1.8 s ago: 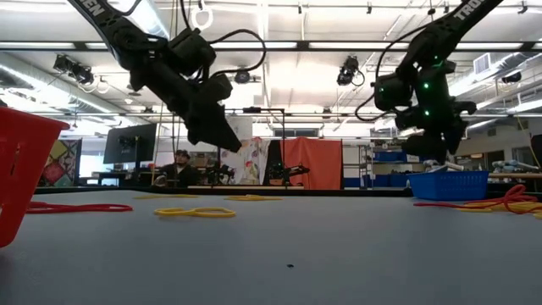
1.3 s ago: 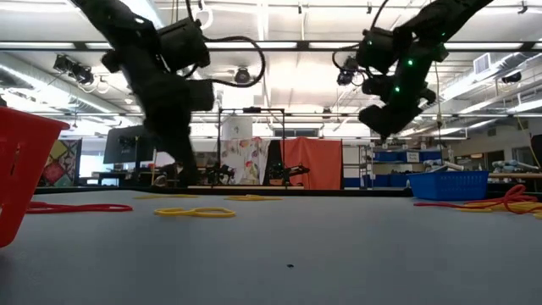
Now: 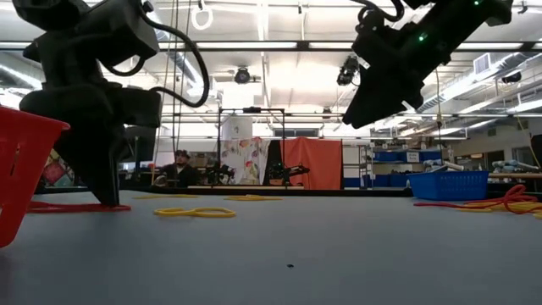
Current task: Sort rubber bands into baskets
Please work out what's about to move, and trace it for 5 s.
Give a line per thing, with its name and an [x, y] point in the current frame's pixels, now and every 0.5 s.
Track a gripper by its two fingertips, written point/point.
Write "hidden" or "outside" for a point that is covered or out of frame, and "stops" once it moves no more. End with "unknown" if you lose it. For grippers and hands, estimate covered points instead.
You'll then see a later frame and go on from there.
red rubber band: [80, 208] [80, 208] [110, 198] [191, 172] [229, 158] [236, 171] [272, 177] [341, 162] [388, 153] [414, 153] [429, 151]
red rubber band: [64, 206] [64, 206] [75, 206] [90, 207] stops
robot's left gripper: [111, 206]/[108, 205] [114, 215]/[111, 215] [138, 195]/[137, 195] [222, 121]/[222, 121] [247, 102]/[247, 102] [246, 104]/[246, 104] [190, 155]/[187, 152] [160, 187]/[156, 187] [168, 188]/[165, 187] [196, 173]/[195, 171] [194, 174]/[194, 171]
robot's right gripper: [346, 123]/[355, 128] [345, 122]/[354, 127] [326, 108]/[334, 115] [260, 103]/[265, 116] [246, 99]/[252, 110] [259, 129]/[260, 129] [293, 144]/[293, 144] [358, 131]/[358, 131] [399, 111]/[400, 110] [420, 117]/[421, 116] [428, 112]/[429, 111]

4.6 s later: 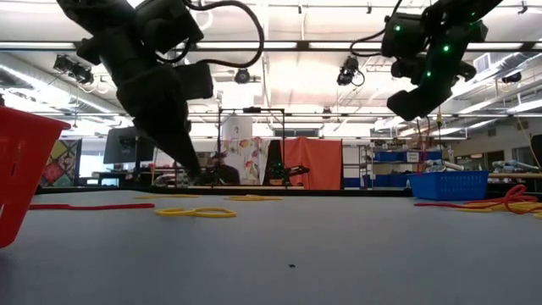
red rubber band: [419, 153] [432, 151] [430, 163] hidden hidden hidden hidden hidden hidden hidden hidden
red rubber band: [90, 207] [90, 207] [90, 207] [90, 207] [90, 207] [90, 207] [130, 196] [184, 183] [196, 178] [201, 193] [274, 180]
robot's left gripper: [198, 172]/[197, 169] [194, 174]/[192, 172] [184, 178]/[182, 176] [120, 198]/[115, 200] [118, 208]/[111, 210] [113, 215]/[113, 215] [176, 171]/[176, 171] [210, 147]/[210, 147] [217, 142]/[217, 142] [212, 151]/[210, 151] [213, 158]/[211, 158]
robot's right gripper: [422, 117]/[422, 117] [428, 116]/[428, 116] [425, 140]/[431, 138] [433, 145]/[452, 139] [396, 148]/[414, 147] [343, 131]/[355, 144] [285, 146]/[295, 157] [224, 146]/[235, 157] [221, 150]/[227, 157] [235, 165]/[235, 165] [302, 154]/[302, 154]

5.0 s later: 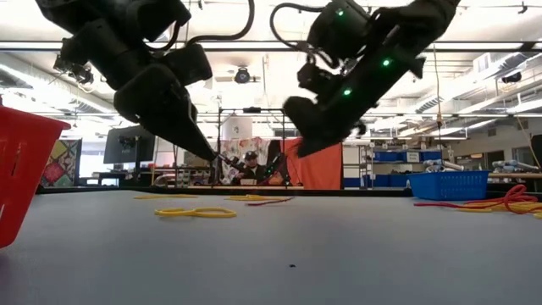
red rubber band: [274, 180] [332, 170] [390, 159] [429, 154] [437, 161] [438, 170] hidden hidden hidden hidden hidden
blue plastic basket: [448, 185] [448, 185] [448, 185] [448, 185] [448, 185] [448, 185] [445, 184] [432, 180] [427, 185] [433, 185] [433, 185]
robot's left gripper: [213, 158]/[211, 158] [228, 144]/[226, 144] [229, 143]/[226, 144] [225, 148]/[223, 149] [224, 151]/[221, 151] stops
robot's right gripper: [302, 154]/[302, 154] [375, 105]/[376, 105] [418, 108]/[419, 108] [439, 122]/[440, 122] [450, 134]/[451, 133] [440, 151]/[443, 149] [444, 156]/[454, 150] [399, 175]/[408, 175] [425, 172]/[433, 169] [404, 172]/[412, 170] [431, 163]/[437, 160]

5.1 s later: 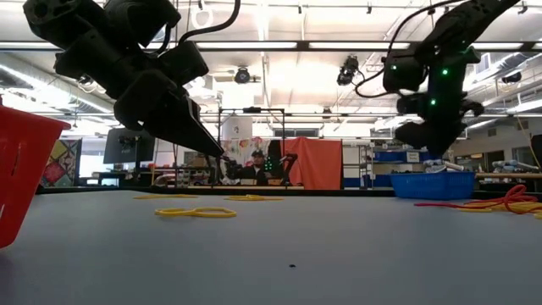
red rubber band: [471, 201] [471, 201] [471, 201] [471, 201] [471, 201] [471, 201] [471, 201] [471, 201] [463, 196] [425, 173] [415, 152]
red rubber band: [511, 202] [511, 202] [511, 202] [511, 202] [511, 202] [511, 202] [511, 202] [511, 202] [509, 203] [499, 204] [497, 204]
robot's right gripper: [435, 158]/[442, 154] [445, 170]/[451, 168] [437, 169]/[442, 167] [462, 166]/[468, 163] [455, 174]/[461, 171] [424, 183]/[430, 181] [426, 189]/[431, 189] [437, 206]/[442, 205] [433, 196]/[433, 196] [410, 141]/[410, 141] [421, 110]/[421, 110]

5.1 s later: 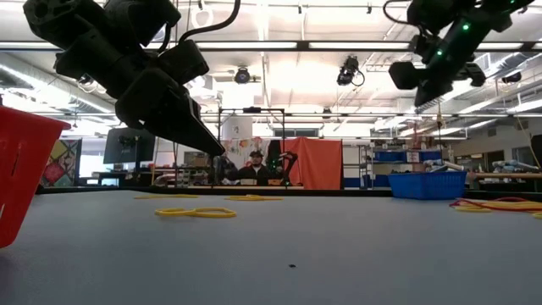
red rubber band: [414, 147] [417, 155] [420, 163] [420, 171] hidden hidden hidden hidden hidden hidden hidden
red rubber band: [497, 204] [497, 204] [497, 204] [497, 204] [497, 204] [497, 204] [497, 204] [496, 205] [487, 201] [457, 182] [429, 145]
yellow rubber band: [494, 207] [494, 207] [494, 207] [494, 207] [494, 207] [494, 207] [494, 207] [494, 207] [493, 206] [488, 202] [465, 195]
yellow rubber band: [524, 209] [524, 209] [524, 209] [524, 209] [524, 209] [524, 209] [524, 209] [524, 209] [524, 209] [519, 208] [507, 208]
robot's right gripper: [416, 105]/[416, 105] [414, 106]/[414, 106] [422, 139]/[423, 139] [408, 143]/[417, 142] [444, 152]/[449, 153] [482, 170]/[487, 168] [476, 195]/[479, 191] [492, 213]/[494, 209] [467, 202]/[467, 201] [428, 162]/[428, 162] [403, 106]/[403, 106]

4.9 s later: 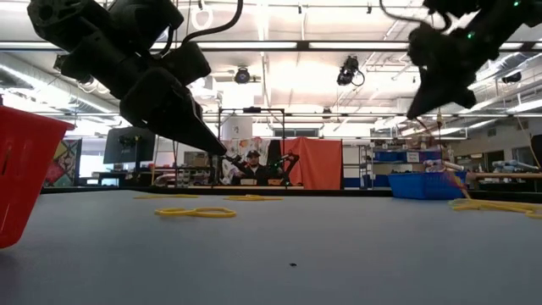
red rubber band: [436, 153] [401, 112] [380, 103] [422, 130] [422, 151] [421, 171] hidden hidden hidden hidden hidden
yellow rubber band: [473, 195] [434, 196] [421, 204] [421, 204] [421, 204] [421, 204] [421, 204] [421, 204] [421, 204] [420, 191] [418, 172]
yellow rubber band: [511, 208] [490, 208] [486, 208] [486, 208] [486, 208] [486, 208] [486, 208] [486, 208] [486, 208] [484, 207] [481, 204]
robot's left gripper: [224, 153]/[222, 152] [224, 153]/[222, 152] [229, 145]/[225, 143] [235, 135]/[231, 133] [235, 135]/[232, 132] [235, 135]/[232, 133] [235, 135]/[233, 134] [235, 135]/[233, 134] [236, 135]/[233, 133] [236, 135]/[233, 133] [240, 131]/[237, 131]
robot's right gripper: [408, 117]/[408, 118] [384, 64]/[384, 64] [379, 65]/[379, 65] [416, 91]/[416, 91] [420, 123]/[424, 122] [404, 146]/[413, 147] [399, 161]/[405, 165] [409, 185]/[414, 187] [418, 210]/[421, 209] [413, 179]/[413, 179] [452, 109]/[452, 109]

